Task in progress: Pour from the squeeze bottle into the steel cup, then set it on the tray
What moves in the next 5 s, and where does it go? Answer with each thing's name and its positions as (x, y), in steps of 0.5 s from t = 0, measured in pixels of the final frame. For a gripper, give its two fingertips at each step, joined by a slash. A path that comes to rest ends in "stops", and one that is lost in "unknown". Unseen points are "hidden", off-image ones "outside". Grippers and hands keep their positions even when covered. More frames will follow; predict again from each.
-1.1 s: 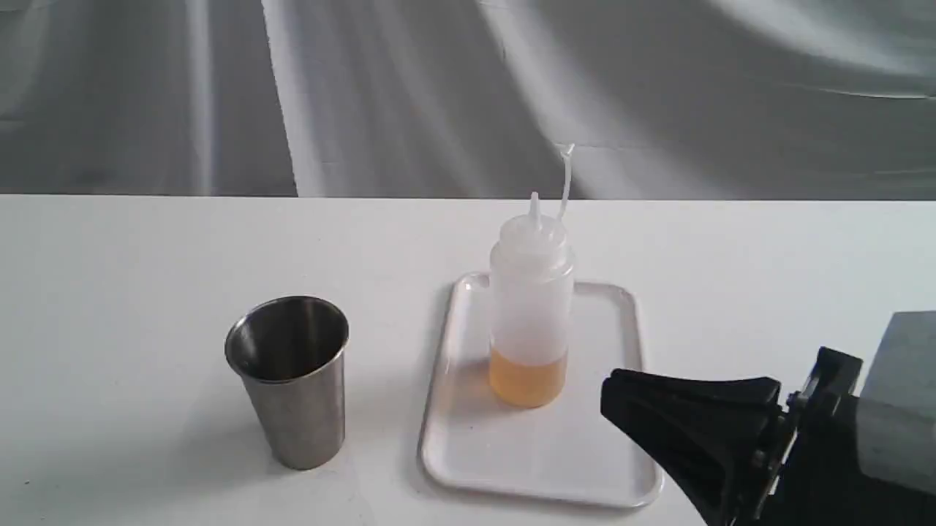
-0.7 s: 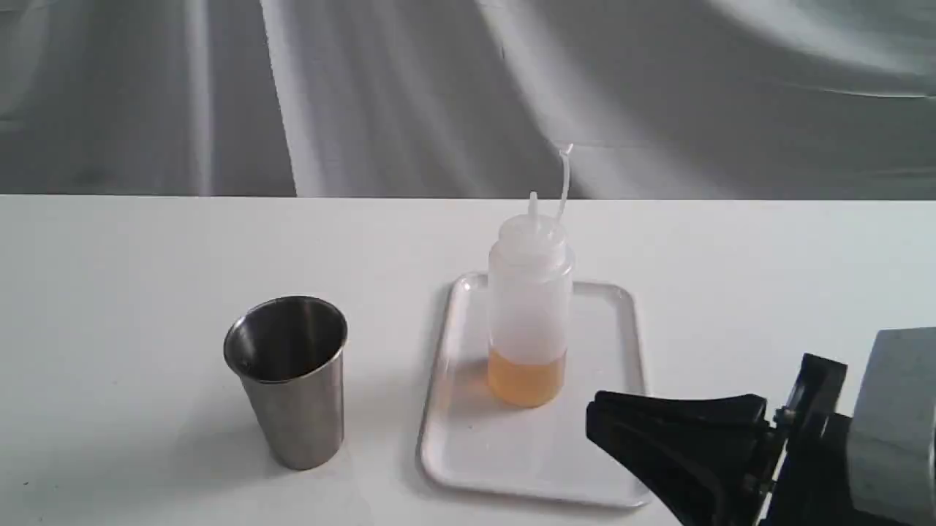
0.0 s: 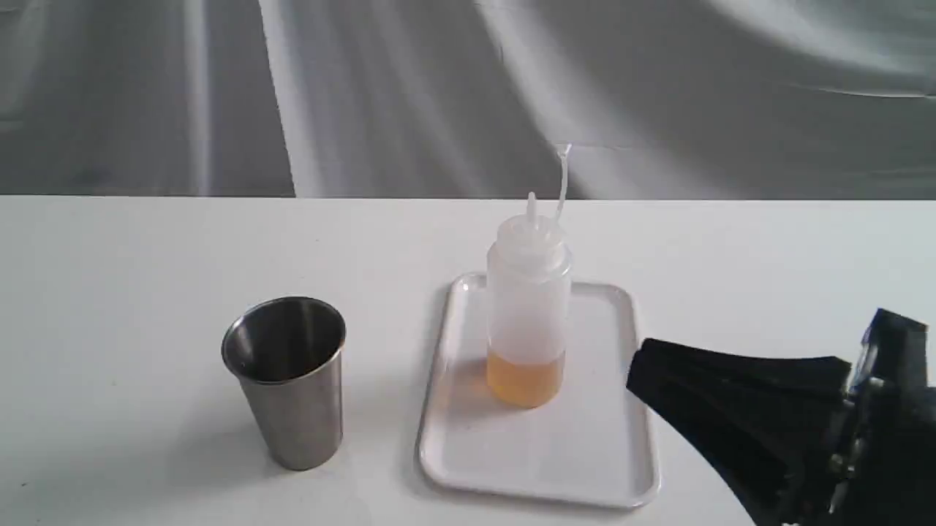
robot's right gripper: (636, 361)/(636, 361) (766, 291)/(766, 291) outside outside outside outside outside outside stops

